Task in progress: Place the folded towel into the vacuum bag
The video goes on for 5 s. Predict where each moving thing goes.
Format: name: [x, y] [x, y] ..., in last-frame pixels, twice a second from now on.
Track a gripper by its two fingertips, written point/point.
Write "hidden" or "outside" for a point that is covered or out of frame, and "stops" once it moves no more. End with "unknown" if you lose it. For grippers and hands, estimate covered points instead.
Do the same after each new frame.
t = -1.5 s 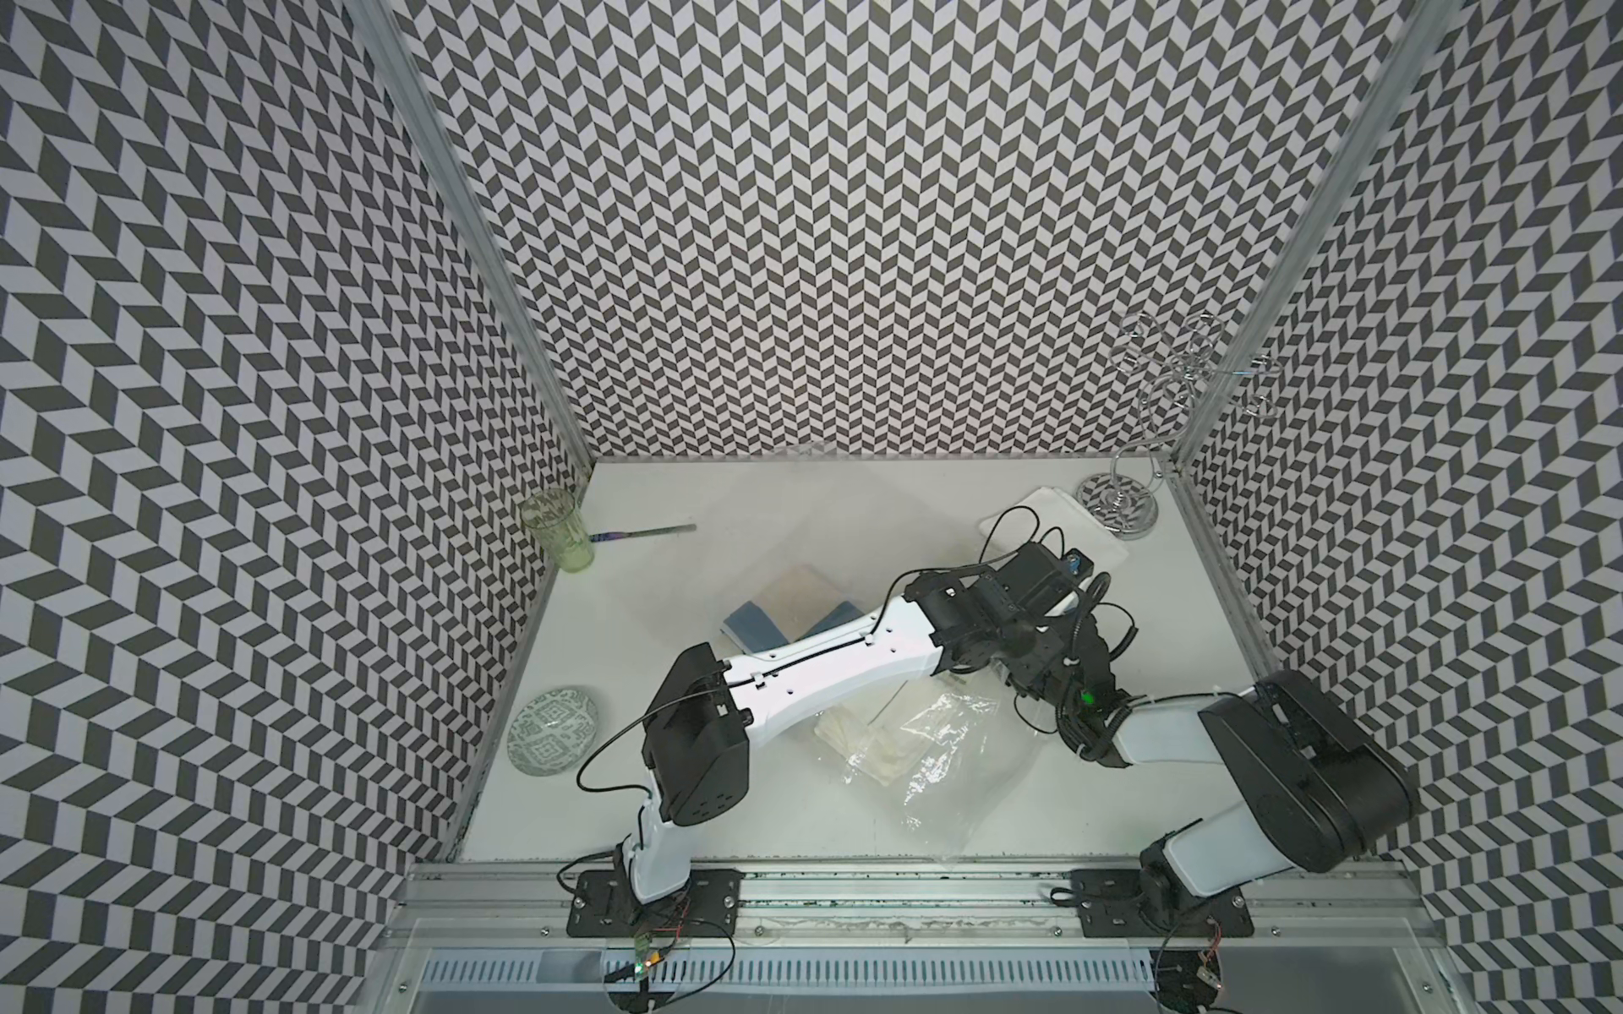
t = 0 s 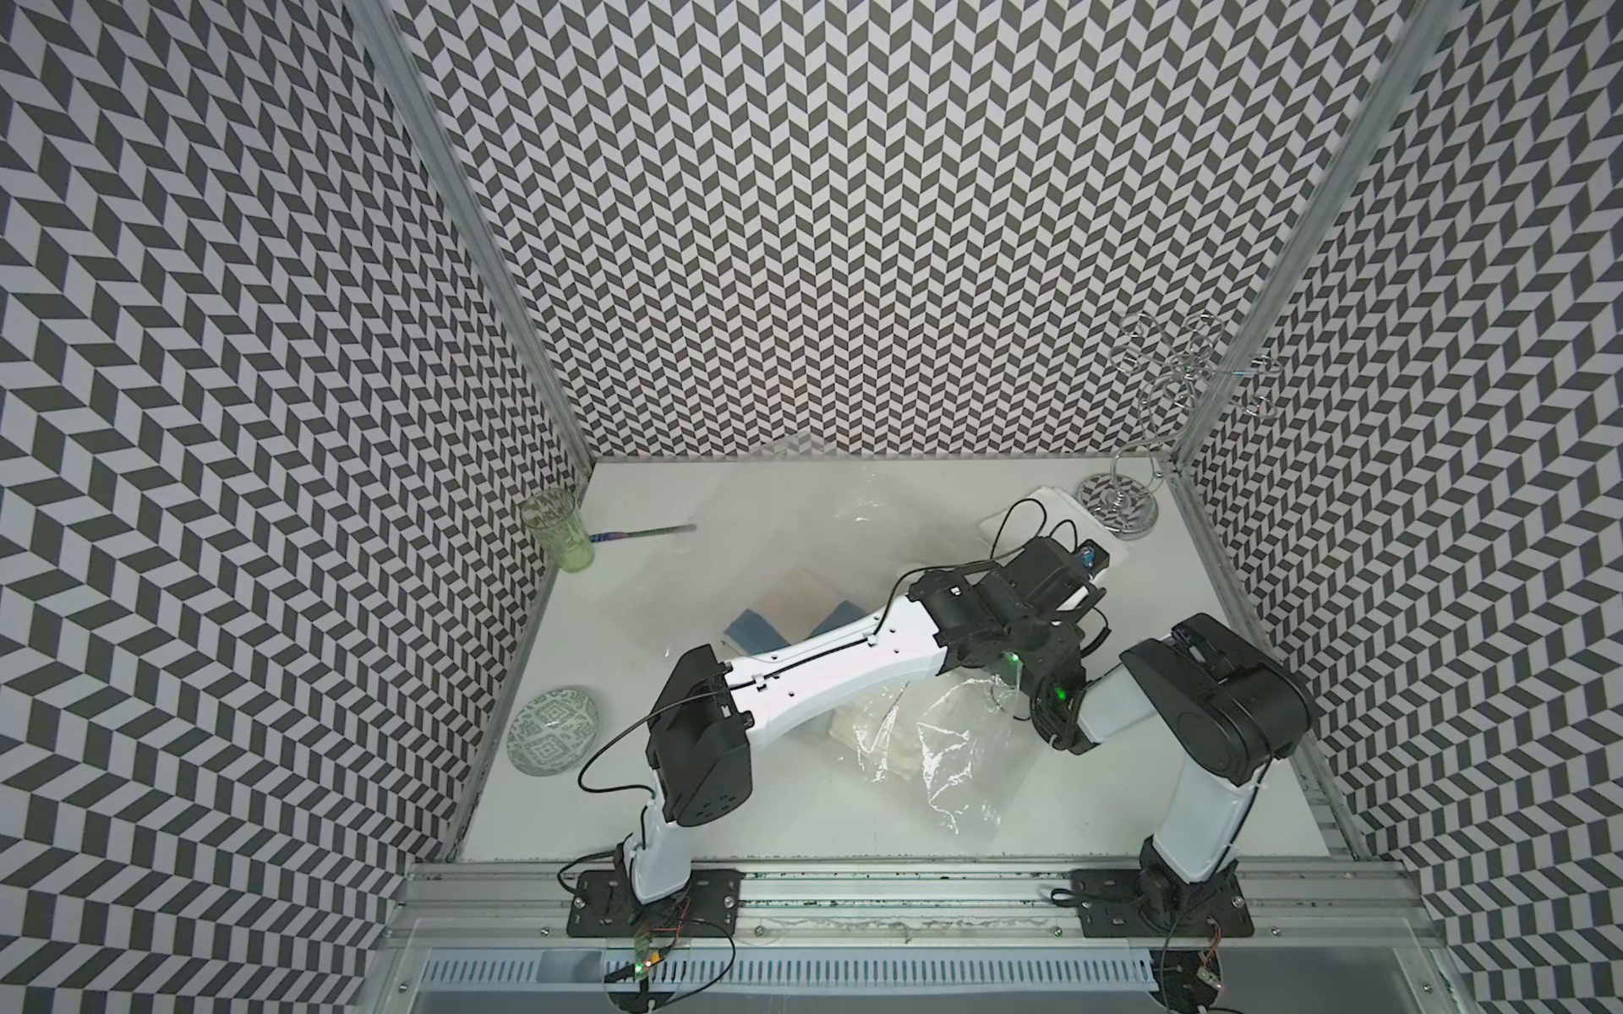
blue and beige folded towel: [796, 626] [796, 628] [796, 631] [795, 630] [794, 629] [794, 629] [774, 613] [819, 568] stops
pale green folded towel: [923, 578] [925, 581] [928, 585] [933, 588] [938, 592] [934, 595] [912, 609] [931, 634] stops
cream folded towel: [898, 717] [899, 717] [900, 717] [899, 717] [898, 717] [896, 713] [852, 717] [809, 679] stops
robot's left gripper: [1062, 631]/[1063, 632] [1051, 615]/[1051, 615] [1050, 610]/[1055, 614] [1035, 615]/[1060, 636] [930, 657]/[955, 665] [874, 684]/[896, 683] [839, 654]/[860, 648] [839, 618]/[858, 612] [830, 585]/[851, 580] [909, 623]/[932, 626] [908, 629]/[931, 635]
robot's right gripper: [952, 620]/[954, 623] [933, 596]/[939, 603] [953, 637]/[974, 657] [1026, 670]/[1057, 696] [1076, 582]/[1111, 600] [981, 643]/[1008, 648] [920, 692]/[939, 692] [856, 710]/[873, 710] [884, 655]/[914, 657] [1047, 606]/[1085, 634] [1048, 563]/[1077, 596]

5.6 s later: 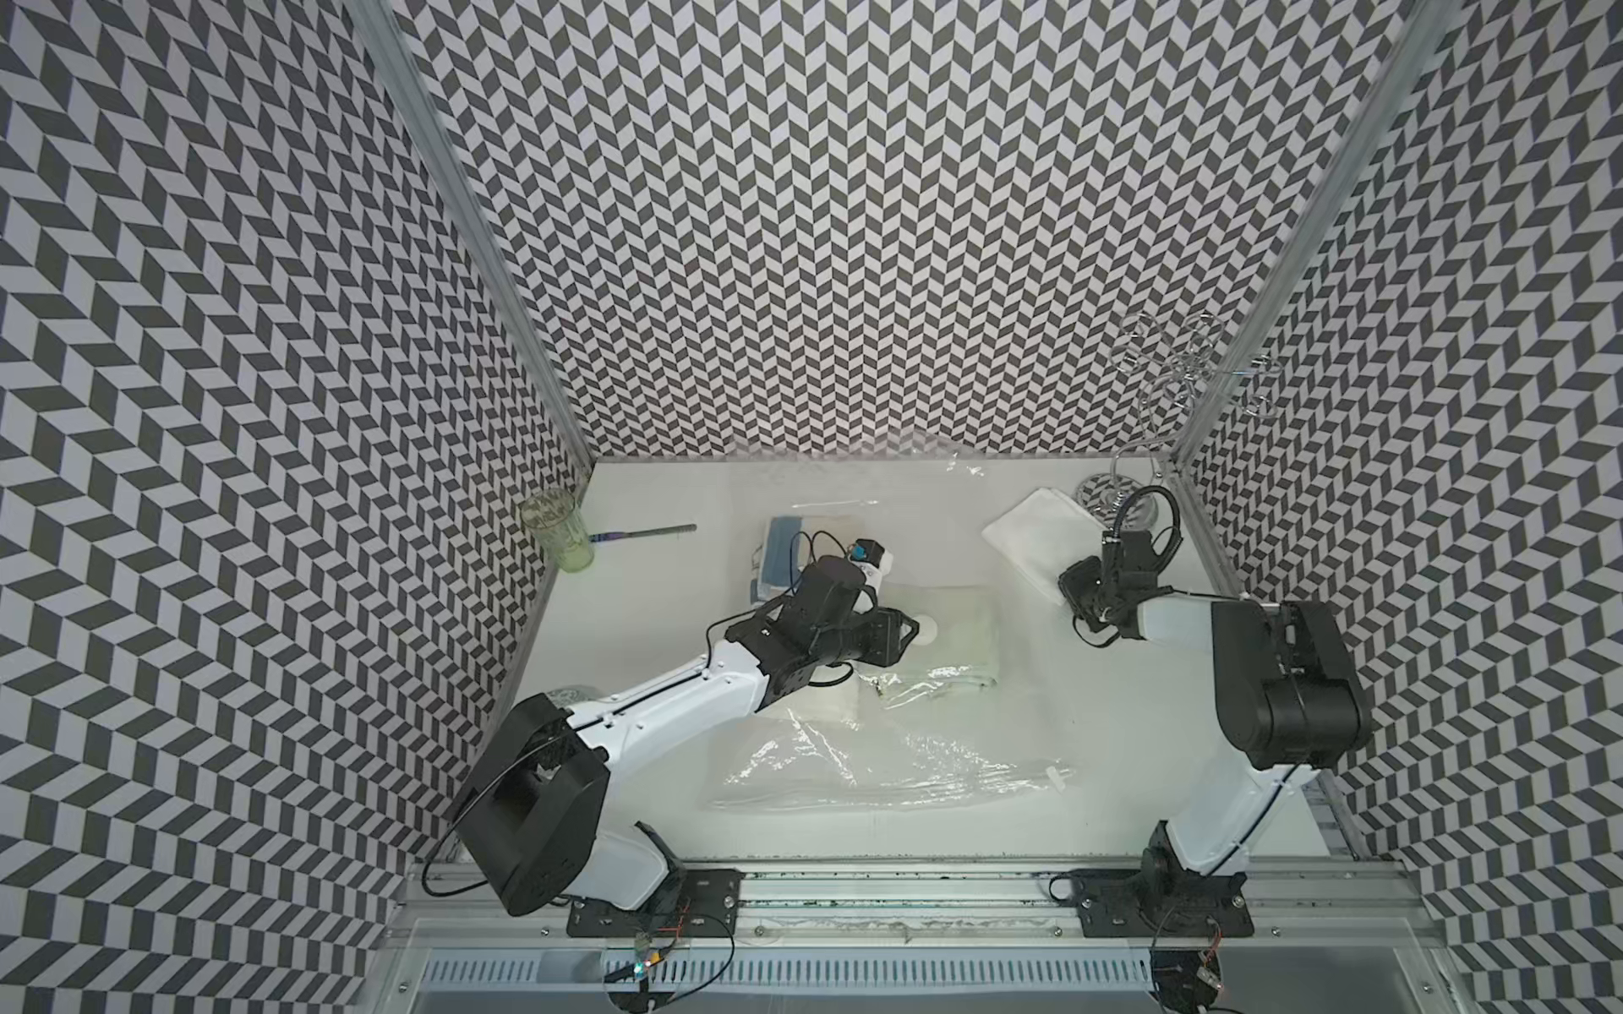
white folded towel: [1052, 540] [1063, 553] [990, 549] [932, 632] [960, 674] [954, 673] [943, 672] [937, 672] [938, 664] stops
robot's left gripper: [894, 623]/[917, 628] [889, 617]/[912, 621] [886, 614]/[909, 617] [835, 577]/[859, 576] [922, 658]/[944, 663] [958, 668]/[963, 669] [951, 667]/[953, 667] [930, 660]/[936, 660] [880, 703]/[885, 703] [888, 702]/[891, 701] [856, 674]/[861, 674]
robot's right gripper: [1066, 580]/[1071, 589] [1093, 551]/[1096, 554] [974, 478]/[978, 479] [980, 675]/[983, 676] [1007, 656]/[1038, 668] [995, 672]/[1016, 679] [942, 666]/[948, 665] [948, 674]/[953, 675] [948, 666]/[953, 666] [892, 682]/[937, 676] [880, 682]/[928, 672]

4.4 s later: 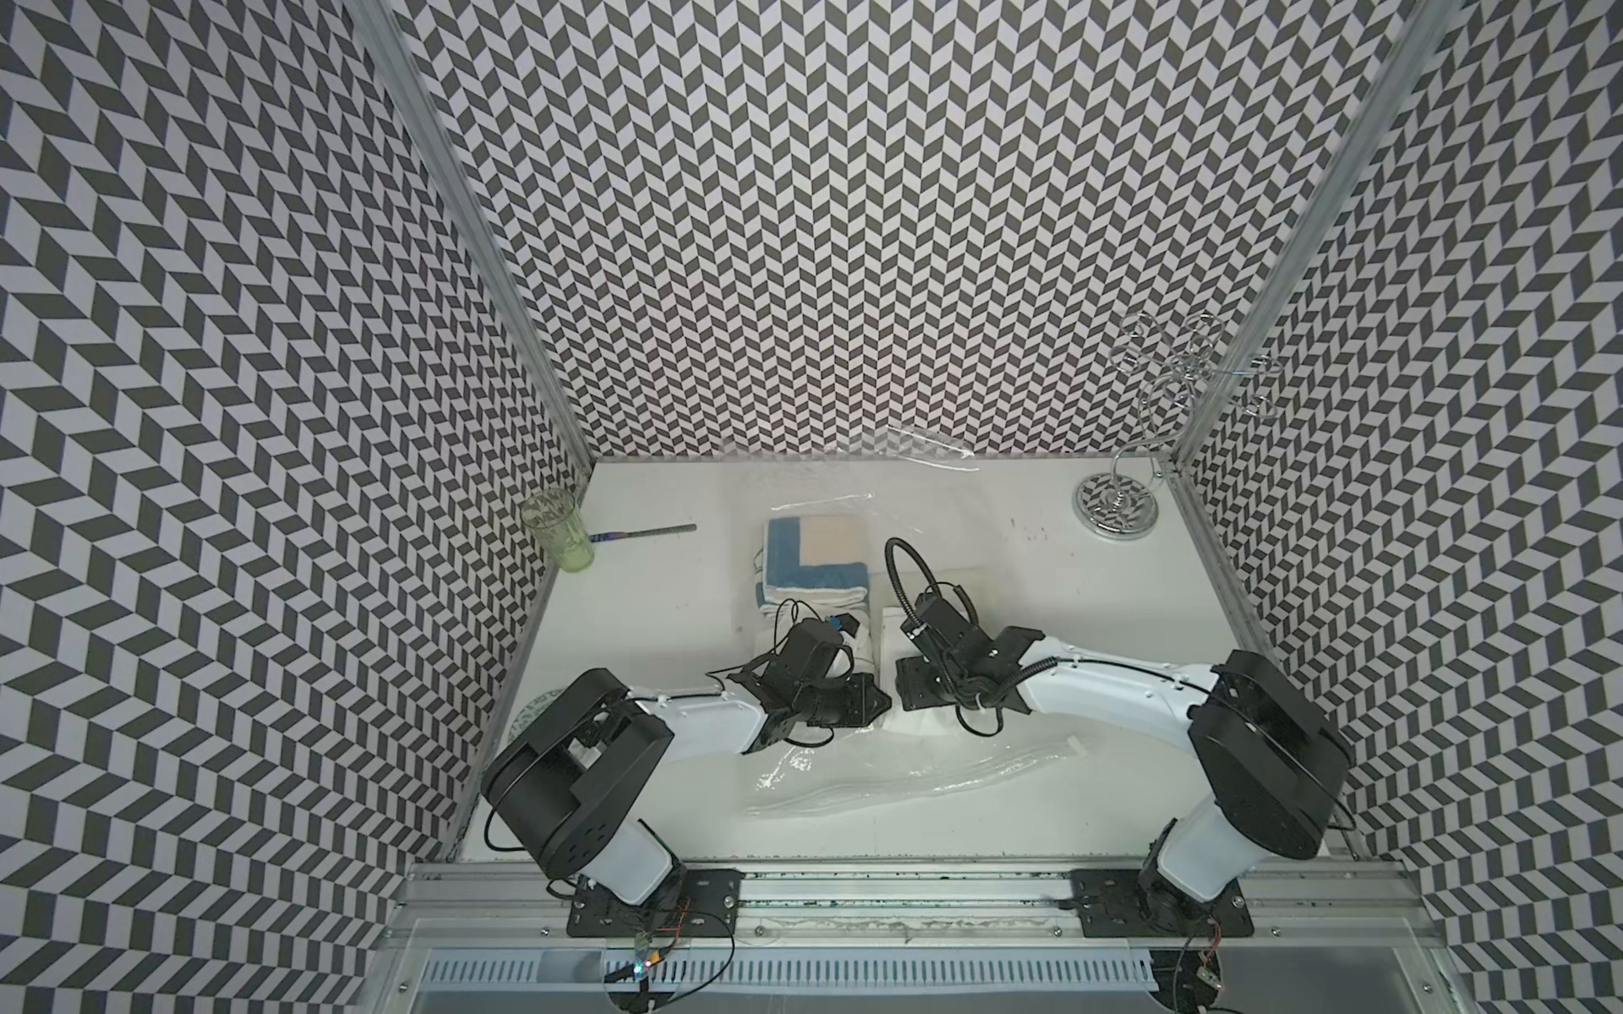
white folded towel: [931, 664] [929, 658] [928, 651] [961, 657] [969, 707] [964, 654] [1042, 631] [1037, 649] [1042, 654] [980, 726] [980, 728]
clear plastic vacuum bag: [885, 626] [883, 624] [880, 621] [880, 621] [877, 624] [870, 616] [867, 613] [867, 611] [867, 606] [858, 583] [855, 575]
pale green folded towel: [933, 619] [933, 613] [933, 608] [933, 608] [933, 608] [918, 583] stops
robot's left gripper: [887, 705]/[891, 704] [864, 680]/[868, 680] [849, 679]/[854, 679] [861, 684]/[868, 684] [877, 716]/[888, 718] [907, 715]/[937, 740] [902, 740]/[931, 788] [877, 713]/[896, 749] [876, 712]/[877, 713] [883, 645]/[884, 645] [883, 642]/[885, 642]
robot's right gripper: [900, 684]/[939, 679] [877, 682]/[928, 673] [915, 671]/[927, 668] [962, 653]/[972, 651] [966, 719]/[975, 717] [964, 662]/[972, 661] [1033, 639]/[1041, 640] [1022, 657]/[1031, 658] [1022, 663]/[1030, 664] [969, 758]/[977, 754] [964, 748]/[973, 745]

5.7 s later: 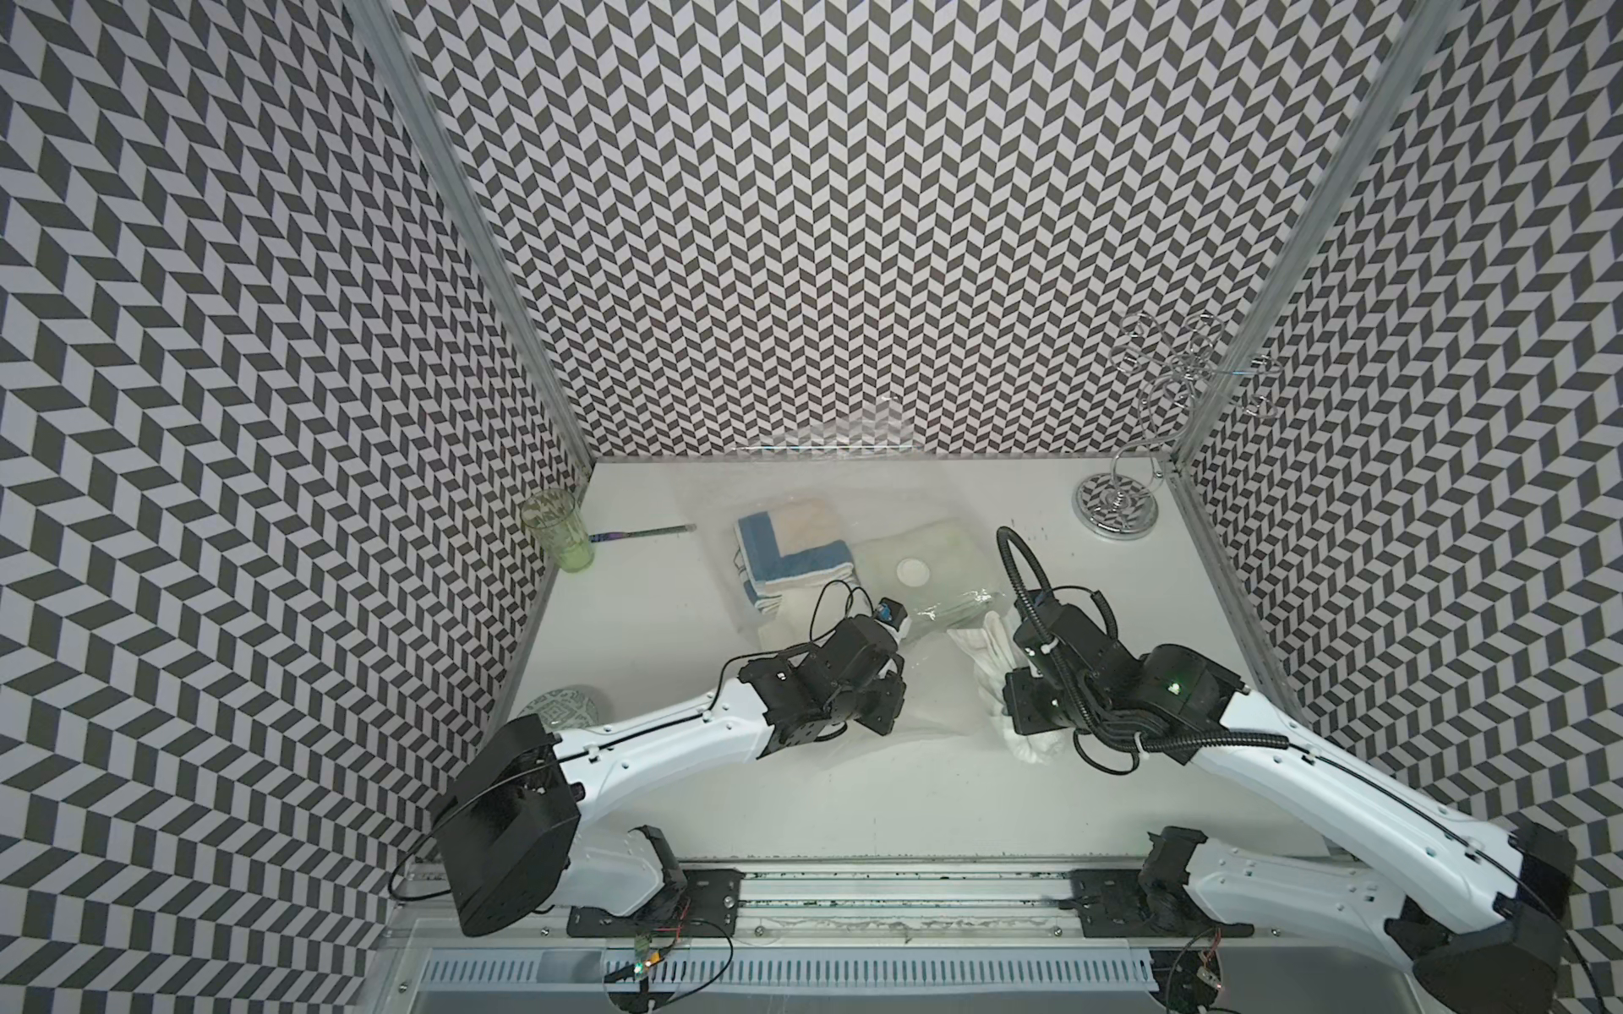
cream folded towel: [817, 636] [824, 638] [827, 639] [827, 639] [827, 639] [831, 643] [834, 644] [844, 646] [852, 649] stops
robot's left gripper: [888, 681]/[903, 689] [917, 674]/[938, 688] [929, 645]/[929, 646] [933, 623]/[934, 624] [927, 632]/[928, 633] [934, 645]/[935, 646] [937, 650]/[938, 650] [948, 664]/[949, 664] [958, 666]/[959, 666] [968, 669]/[969, 670] [975, 678]/[976, 679]
robot's right gripper: [1008, 693]/[1018, 691] [1013, 679]/[1022, 678] [1013, 707]/[1023, 705] [968, 745]/[977, 741] [985, 678]/[993, 676] [952, 699]/[993, 689] [1010, 665]/[1041, 665] [1027, 644]/[1072, 649] [1025, 733]/[1064, 759] [1031, 718]/[1046, 739] [1013, 663]/[1018, 668]

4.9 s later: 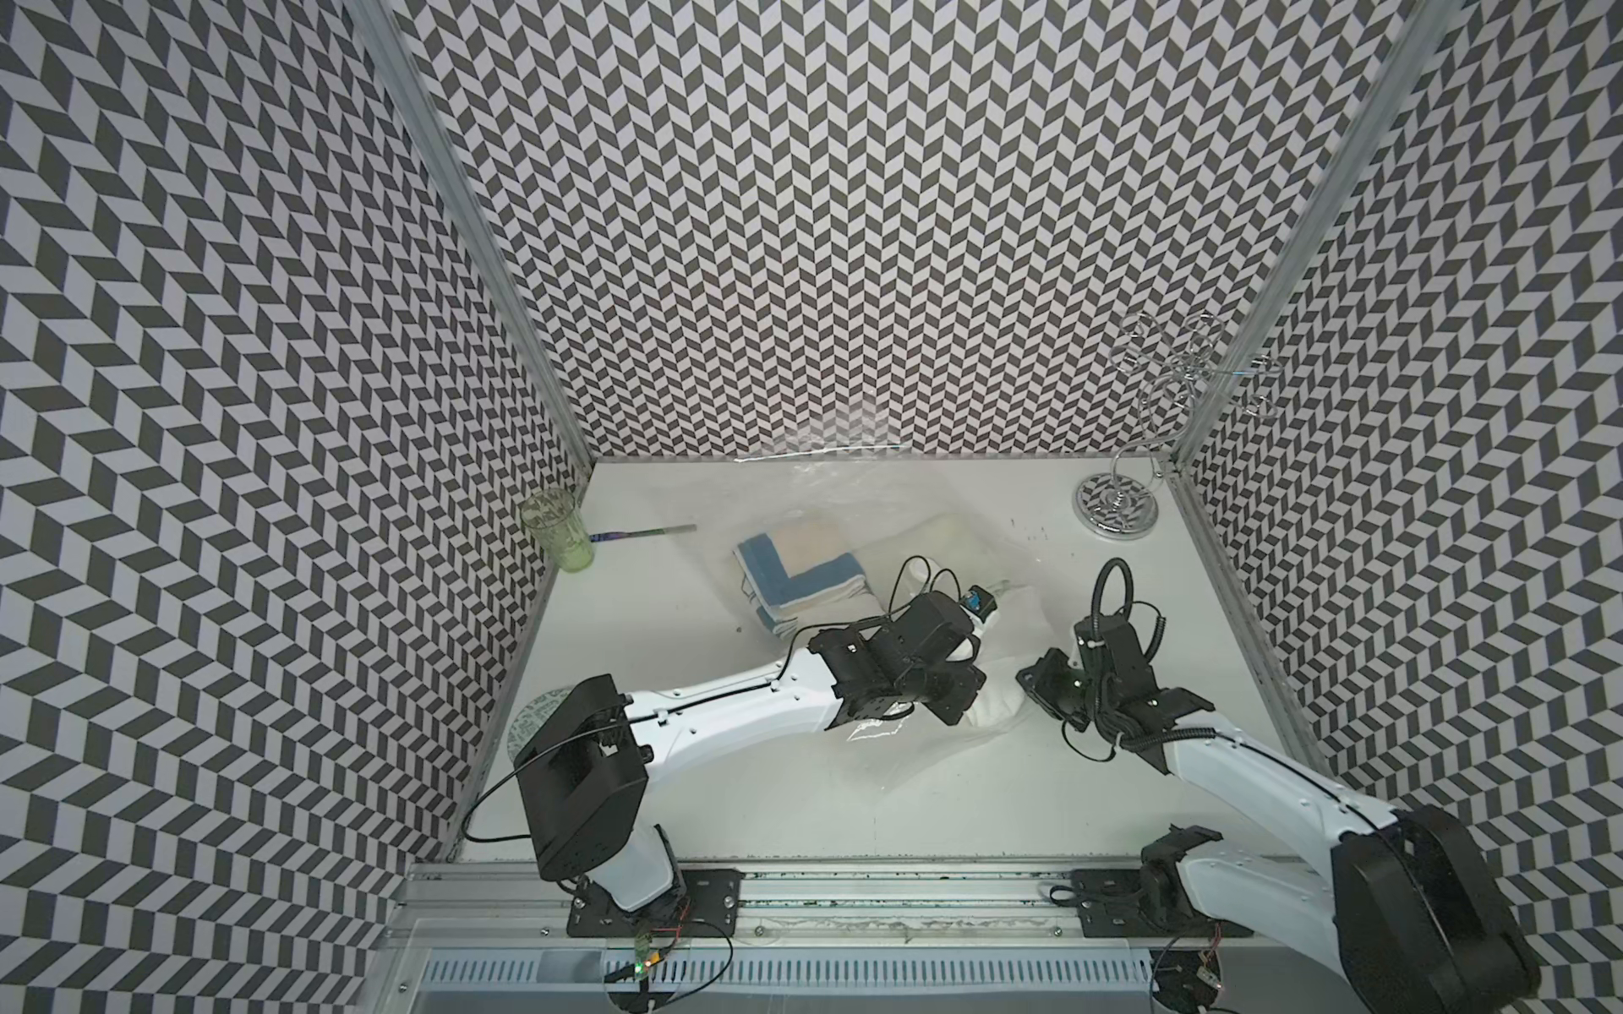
white folded towel: [999, 667] [984, 654] [991, 657] [991, 655] [991, 651] hidden hidden hidden hidden hidden [975, 560]
pale green folded towel: [936, 563] [926, 558] [923, 558] [925, 557] [931, 555] [930, 553] [918, 544] [916, 539] [905, 534] [894, 529] [884, 525]
cream folded towel: [857, 651] [860, 654] [862, 654] [865, 655] [877, 658] [884, 662] stops
robot's left gripper: [974, 679]/[975, 679] [979, 670]/[992, 681] [1009, 650]/[1034, 676] [1026, 628]/[1027, 629] [1045, 620]/[1046, 621] [1056, 632]/[1057, 633] [1054, 614]/[1055, 615] [1058, 615]/[1059, 615] [1046, 601]/[1047, 602] [1053, 586]/[1054, 587] [1056, 580]/[1057, 580]
robot's right gripper: [1018, 675]/[1023, 680] [1008, 653]/[1024, 664] [1035, 660]/[1052, 679] [1035, 657]/[1046, 674] [1033, 669]/[1038, 683] [1017, 630]/[1019, 633] [1013, 634]/[1017, 639] [1024, 618]/[1029, 624] [1003, 595]/[1005, 597] [977, 588]/[978, 590] [997, 576]/[999, 577]

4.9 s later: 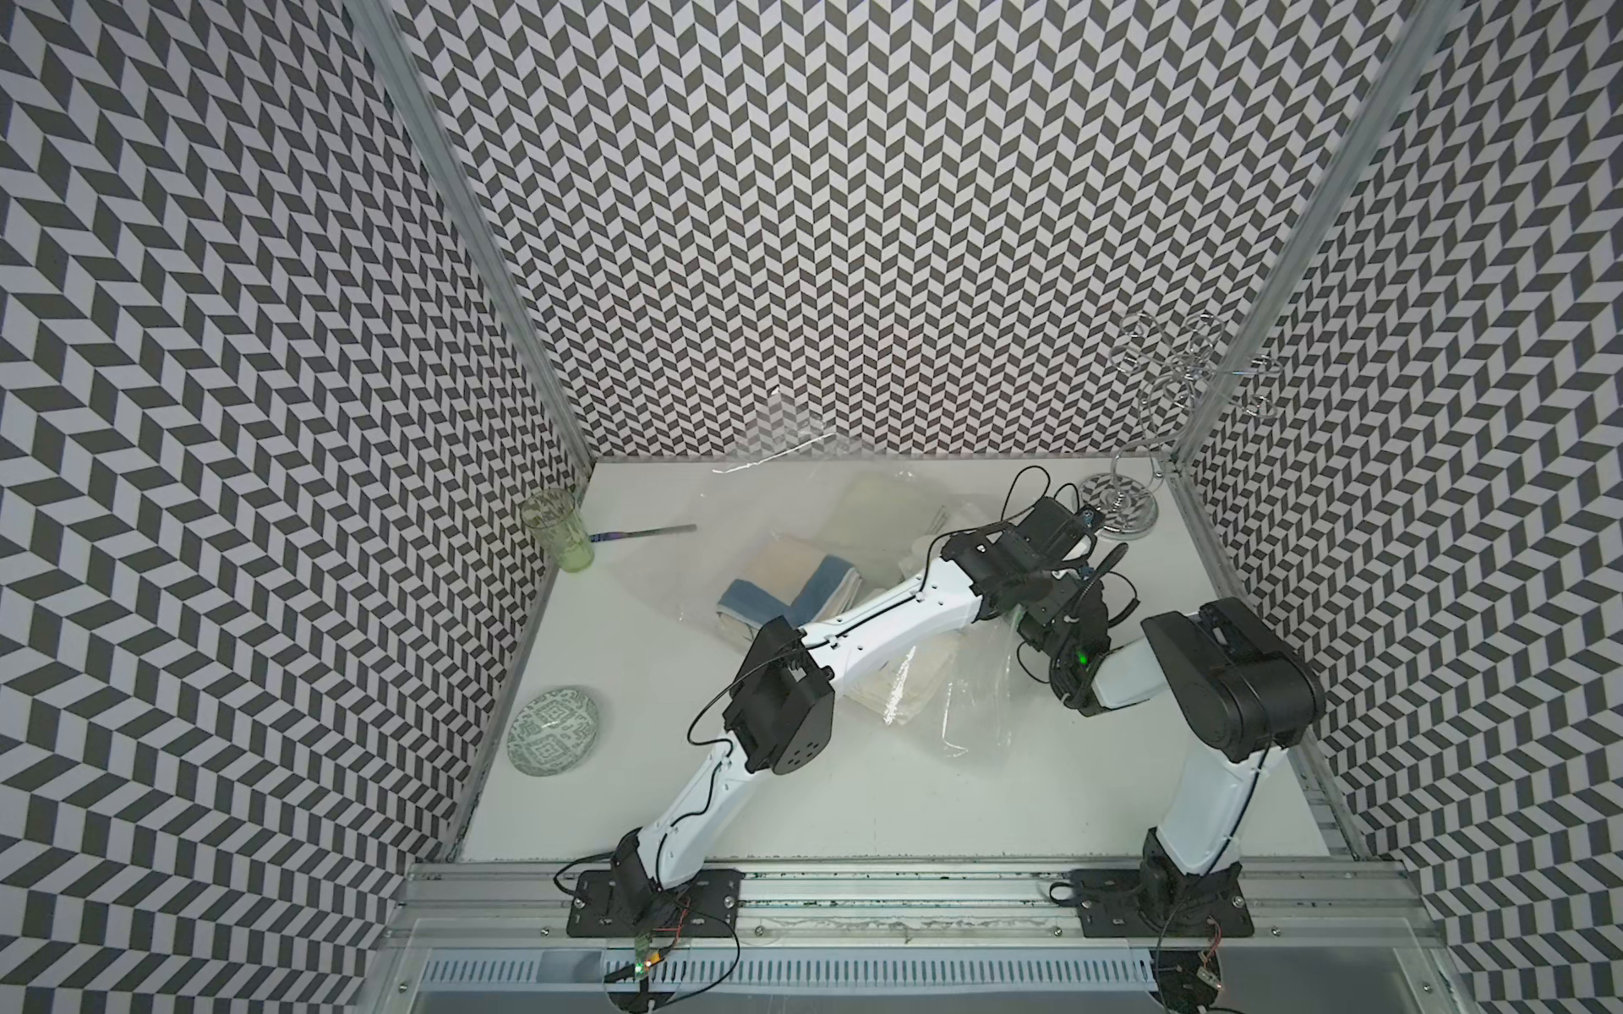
white folded towel: [976, 563] [974, 558] hidden hidden hidden [976, 568] [976, 572] [976, 573] [974, 577] [974, 602] [954, 643]
clear plastic vacuum bag: [860, 581] [860, 581] [861, 584] [864, 589] [868, 595] [870, 600] [872, 603] [875, 606] [875, 606] [875, 614] [887, 606]
blue and beige folded towel: [789, 593] [789, 593] [789, 593] [789, 593] [789, 593] [789, 593] [789, 593] [789, 593] [789, 593] [789, 591] [813, 552]
pale green folded towel: [885, 525] [882, 525] [882, 525] [882, 525] [882, 525] [882, 526] [882, 529] [882, 530] [882, 530] [893, 538] [924, 554]
cream folded towel: [893, 659] [893, 659] [893, 659] [893, 659] [893, 659] [893, 659] [893, 659] [893, 659] [891, 659] [882, 673] [848, 659]
robot's left gripper: [1056, 581]/[1057, 581] [1048, 564]/[1048, 564] [1057, 575]/[1075, 590] [1017, 593]/[1038, 606] [975, 655]/[995, 665] [964, 678]/[984, 685] [879, 682]/[899, 679] [828, 636]/[847, 630] [808, 680]/[833, 672] [799, 680]/[822, 667] [806, 630]/[828, 620]
robot's right gripper: [993, 580]/[993, 581] [982, 558]/[996, 570] [1005, 603]/[1028, 625] [1075, 610]/[1105, 637] [1008, 559]/[1041, 568] [991, 606]/[1022, 615] [980, 635]/[1009, 642] [908, 697]/[937, 701] [963, 563]/[994, 569] [956, 609]/[986, 611] [934, 670]/[963, 670]

